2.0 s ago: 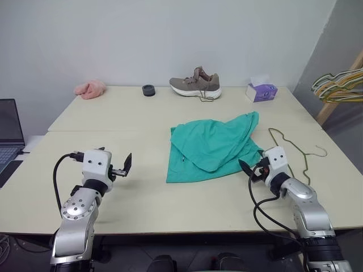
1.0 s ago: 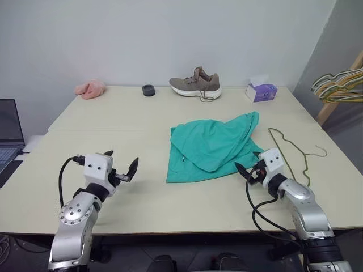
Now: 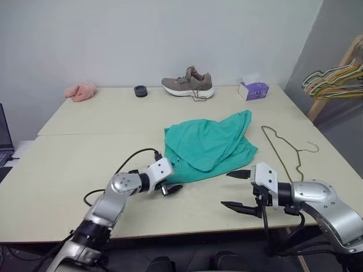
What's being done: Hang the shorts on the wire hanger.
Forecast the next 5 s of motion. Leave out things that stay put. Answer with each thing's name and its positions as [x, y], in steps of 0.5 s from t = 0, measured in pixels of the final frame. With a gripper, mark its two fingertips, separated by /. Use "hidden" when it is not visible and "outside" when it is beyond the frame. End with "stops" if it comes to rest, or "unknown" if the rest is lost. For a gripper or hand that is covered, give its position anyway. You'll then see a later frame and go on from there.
teal shorts: [206, 147] [201, 144] [199, 138] [193, 132] [179, 54] [167, 138] [171, 163] [175, 176] [176, 181] [175, 187] [171, 189]
green wire hanger: [289, 152] [280, 147] [278, 147] [276, 146] [278, 145] [269, 141] [278, 146] [282, 148] [282, 148] [281, 148] [274, 147]
left gripper: [173, 172]/[183, 186] [178, 176]/[180, 178] [168, 147]/[171, 150] [163, 145]/[165, 147] [134, 3]/[135, 6] [129, 169]/[131, 171] [130, 202]/[133, 208] [134, 219]/[137, 229] [145, 197]/[148, 212] [157, 161]/[164, 181] [162, 153]/[169, 174]
right gripper: [220, 202]/[226, 175] [231, 183]/[239, 160] [226, 169]/[230, 148] [227, 143]/[229, 140] [225, 24]/[226, 22] [209, 141]/[208, 139] [222, 184]/[222, 181] [233, 207]/[232, 201] [240, 188]/[242, 176] [249, 155]/[258, 141] [258, 155]/[264, 146]

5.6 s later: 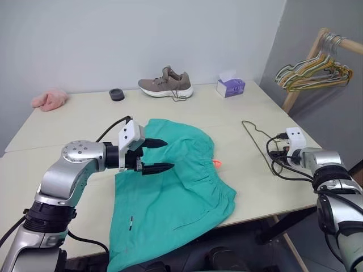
green wire hanger: [267, 145] [262, 144] [228, 114] [200, 124] [184, 129] [182, 136] [184, 149] [189, 157] [209, 150] [257, 160] [244, 173]
left gripper: [168, 144]/[175, 165] [156, 131]/[167, 148] [138, 123]/[153, 132] [147, 143]/[157, 152] [154, 159]/[159, 168] [154, 164]/[157, 167] [152, 169]/[154, 173] [157, 172]/[159, 176] [150, 144]/[156, 153] [145, 173]/[150, 181] [147, 169]/[153, 177]
right gripper: [268, 155]/[271, 152] [267, 154]/[269, 150] [245, 110]/[246, 108] [217, 117]/[218, 114] [202, 122]/[202, 118] [208, 136]/[209, 125] [225, 154]/[226, 134] [222, 170]/[223, 163] [233, 177]/[234, 173] [273, 197]/[274, 194] [270, 201]/[271, 198]

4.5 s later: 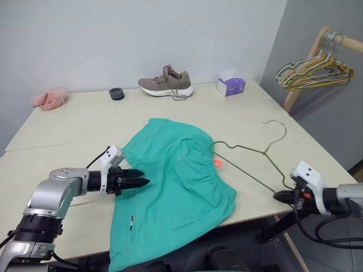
teal shorts: [167, 191] [164, 193] [161, 190] [159, 187] [163, 178] [163, 178] [164, 178] [164, 178] [162, 181] [157, 189] [158, 185]
green wire hanger: [257, 160] [244, 173] [235, 163] [231, 151] [228, 160] [238, 157] [243, 141] [239, 138] [236, 148] [214, 175] [219, 158]
left gripper: [145, 173]/[150, 181] [147, 169]/[153, 177] [147, 168]/[153, 176] [147, 167]/[153, 175] [149, 169]/[154, 177] [150, 161]/[156, 169] [146, 152]/[153, 159] [141, 147]/[148, 154] [138, 145]/[145, 152] stops
right gripper: [273, 197]/[274, 194] [270, 201]/[271, 198] [258, 191]/[259, 188] [248, 184]/[249, 181] [253, 181]/[254, 178] [258, 183]/[259, 181] [255, 176]/[256, 173] [251, 173]/[252, 170] [252, 178]/[253, 175] [244, 193]/[246, 190] [234, 193]/[235, 190]

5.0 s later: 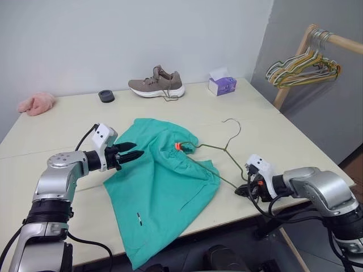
teal shorts: [158, 185] [158, 185] [158, 184] [159, 183] [158, 184] [158, 184] [157, 183] [156, 177] [155, 175] [157, 173] [164, 175]
green wire hanger: [219, 158] [229, 155] [244, 149] [259, 143] [263, 145] [265, 147] stops
left gripper: [137, 144]/[145, 151] [139, 147]/[146, 154] [141, 150]/[148, 157] [142, 153]/[150, 160] [151, 176]/[156, 191] [154, 201]/[157, 224] [157, 185]/[159, 193] [175, 183]/[179, 208] [174, 193]/[179, 211] [162, 198]/[164, 201] [135, 209]/[137, 212]
right gripper: [234, 193]/[235, 190] [238, 190]/[239, 187] [248, 181]/[249, 178] [258, 172]/[259, 169] [247, 180]/[244, 167] [231, 196]/[225, 171] [211, 186]/[204, 169] [198, 161]/[197, 159] [195, 157]/[194, 155] [202, 158]/[201, 156] [221, 190]/[220, 187]

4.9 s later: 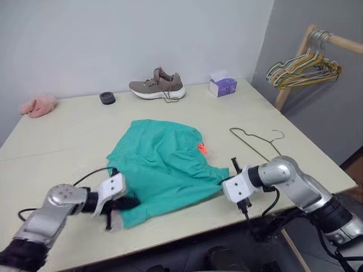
teal shorts: [163, 172] [170, 189] [172, 189] [172, 190] [168, 192] stops
green wire hanger: [265, 148] [271, 150] [273, 151] [272, 150] [268, 149] [263, 151] [253, 116] [197, 128] [185, 130] [182, 134] [184, 143]
left gripper: [139, 200]/[141, 203] [120, 245]/[122, 250] [135, 195]/[140, 208] [153, 150]/[161, 166] [174, 139]/[181, 159] [179, 135]/[185, 155] [145, 113]/[161, 126] [147, 137]/[157, 150] [154, 158]/[159, 169] [155, 163]/[157, 166] [158, 165]/[159, 170]
right gripper: [220, 185]/[218, 182] [226, 210]/[225, 207] [228, 182]/[231, 171] [251, 153]/[261, 142] [279, 166]/[289, 162] [288, 172]/[290, 169] [282, 133]/[284, 130] [236, 123]/[237, 120] [227, 124]/[228, 120] [226, 140]/[228, 133] [224, 156]/[225, 150]

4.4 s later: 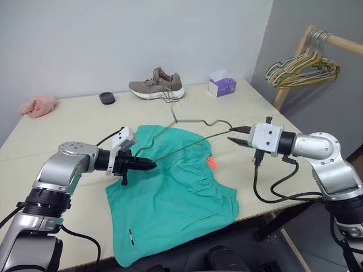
teal shorts: [167, 194] [167, 194] [167, 194] [166, 194] [166, 194] [165, 195] [160, 198] [158, 199] [158, 198] [156, 194] [155, 192]
green wire hanger: [181, 133] [184, 141] [186, 150] [189, 155] [228, 147] [247, 162] [229, 170] [239, 185] [226, 173] [208, 166] [206, 165]
left gripper: [155, 162]/[157, 165] [157, 164]/[159, 169] [159, 167]/[161, 172] [161, 165]/[162, 176] [135, 150]/[142, 156] [141, 167]/[146, 175] [140, 163]/[146, 171] [140, 161]/[147, 170] [142, 161]/[149, 169] [142, 159]/[149, 167] [142, 158]/[150, 166]
right gripper: [226, 137]/[228, 130] [224, 153]/[226, 146] [222, 168]/[223, 163] [220, 181]/[221, 177] [251, 181]/[252, 177] [268, 197]/[269, 194] [256, 202]/[257, 199] [269, 214]/[270, 211] [252, 198]/[253, 195] [237, 190]/[238, 187] [229, 195]/[230, 192]

